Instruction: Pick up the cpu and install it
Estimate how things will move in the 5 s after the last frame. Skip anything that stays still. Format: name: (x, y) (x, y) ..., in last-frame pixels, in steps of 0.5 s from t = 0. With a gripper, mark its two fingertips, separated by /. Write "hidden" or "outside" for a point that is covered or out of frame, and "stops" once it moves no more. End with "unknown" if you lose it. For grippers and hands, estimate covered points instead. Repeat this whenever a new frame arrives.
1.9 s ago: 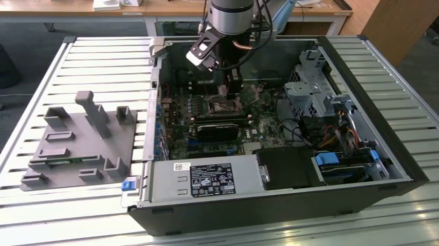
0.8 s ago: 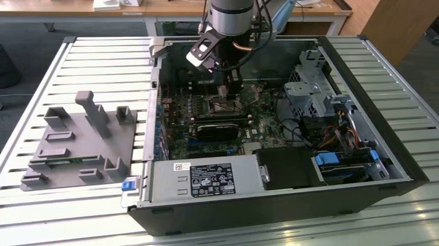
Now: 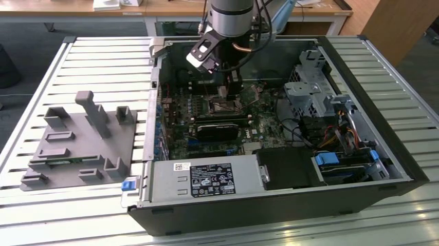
gripper: (230, 103)/(227, 91) (230, 104)/(227, 91) (230, 104)/(227, 92) (230, 105)/(227, 92) (230, 106)/(227, 93) (229, 107)/(227, 95) (229, 108)/(226, 96) (228, 109)/(226, 97) stops

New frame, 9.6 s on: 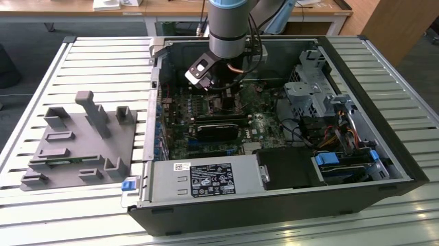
gripper: (224, 115)/(222, 102) (225, 115)/(222, 101) (225, 114)/(222, 100) (225, 113)/(222, 99) (224, 110)/(223, 101) (224, 106)/(223, 103) (224, 104)/(224, 104) stops

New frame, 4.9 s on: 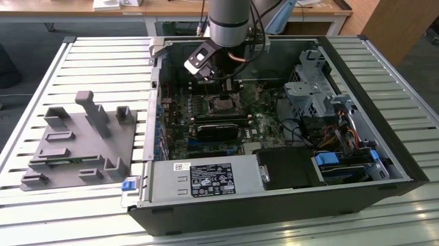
gripper: (224, 102)/(224, 102) (224, 102)/(224, 102) (224, 102)/(224, 102) (224, 102)/(224, 102) (224, 101)/(224, 101) (224, 101)/(224, 101) (224, 100)/(224, 100) (224, 97)/(224, 97) (225, 91)/(225, 91) stops

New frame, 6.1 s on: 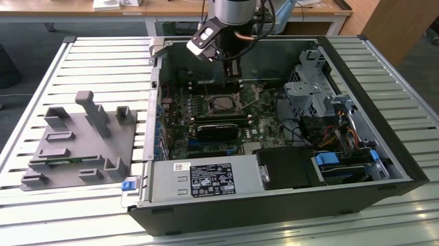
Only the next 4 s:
gripper: (228, 90)/(228, 90) (230, 90)/(230, 90) (232, 90)/(232, 90) (234, 90)/(234, 90) (236, 90)/(235, 90) (237, 90)/(237, 90) stops

